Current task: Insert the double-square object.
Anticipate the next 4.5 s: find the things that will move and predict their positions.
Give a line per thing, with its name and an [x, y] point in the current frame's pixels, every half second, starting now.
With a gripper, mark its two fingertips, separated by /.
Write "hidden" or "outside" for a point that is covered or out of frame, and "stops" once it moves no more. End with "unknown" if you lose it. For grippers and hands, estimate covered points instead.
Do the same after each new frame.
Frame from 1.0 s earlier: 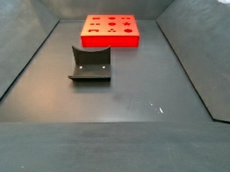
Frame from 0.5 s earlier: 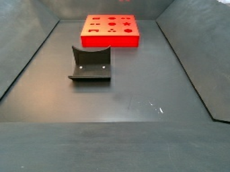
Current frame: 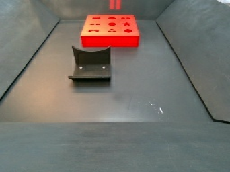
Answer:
red double-square peg: [115, 1] [106, 2] [103, 3] [99, 3] [97, 5] [95, 7] [93, 10] [93, 12] [94, 13] [96, 15]
robot gripper: outside outside outside outside outside outside [85, 2]/[97, 2] [86, 3]/[98, 3] [88, 4]/[100, 4] [89, 6]/[101, 6]

